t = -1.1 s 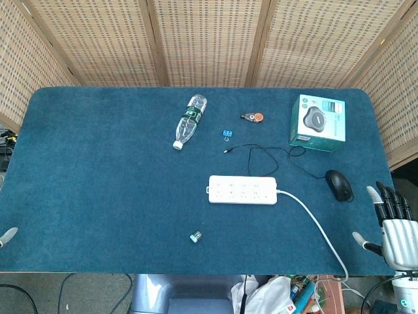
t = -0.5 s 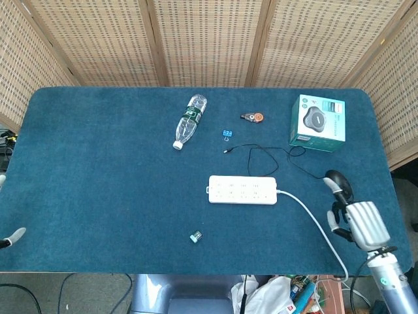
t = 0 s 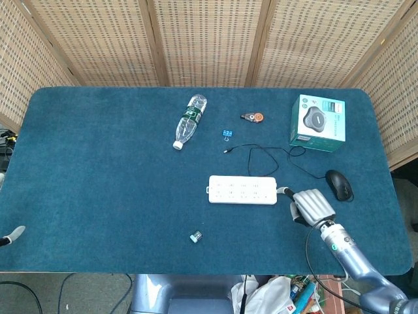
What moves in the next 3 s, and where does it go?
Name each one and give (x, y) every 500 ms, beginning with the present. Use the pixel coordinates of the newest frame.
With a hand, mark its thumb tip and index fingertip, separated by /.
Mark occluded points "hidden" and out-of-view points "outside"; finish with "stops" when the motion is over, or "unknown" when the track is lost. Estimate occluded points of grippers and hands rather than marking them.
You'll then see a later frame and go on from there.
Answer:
right hand: (293, 205)/(278, 190) (281, 202)/(269, 190) (277, 201)/(266, 190) (275, 199)/(266, 190) (275, 199)/(265, 190) (275, 199)/(265, 190) (280, 184)/(268, 171)

